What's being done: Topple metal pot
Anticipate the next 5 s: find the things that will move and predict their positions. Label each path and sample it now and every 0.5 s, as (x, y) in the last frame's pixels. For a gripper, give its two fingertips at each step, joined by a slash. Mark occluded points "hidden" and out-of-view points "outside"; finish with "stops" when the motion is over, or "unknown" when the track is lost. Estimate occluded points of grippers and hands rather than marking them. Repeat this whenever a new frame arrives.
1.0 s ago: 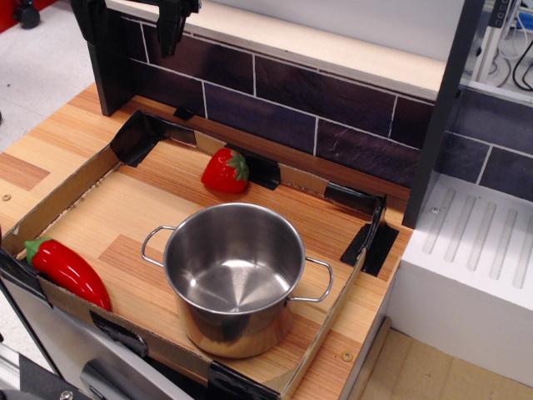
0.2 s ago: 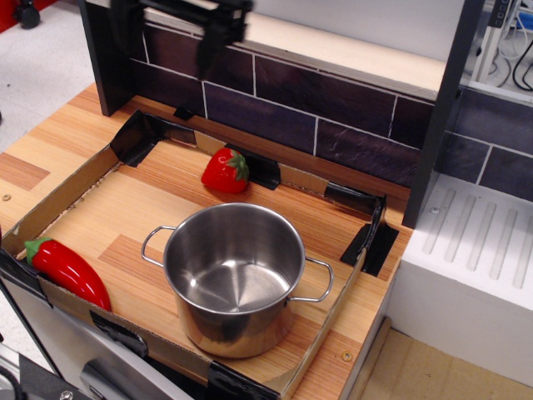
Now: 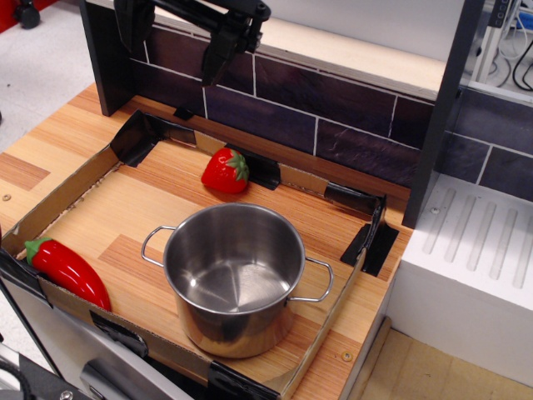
metal pot: (236, 278) (236, 278) (236, 278) (236, 278) (223, 269) (207, 257) (190, 245) (188, 228) (195, 207) (194, 201) (193, 196)
black robot gripper: (132, 51)/(207, 85) (217, 119)/(277, 196) (285, 193)/(329, 271) (293, 247)/(343, 320) (274, 241)/(319, 302) (249, 220)/(285, 267) (223, 198)/(251, 232) (204, 171)/(227, 191) (190, 138)/(211, 146) (168, 98)/(206, 111) (147, 59)/(201, 76)

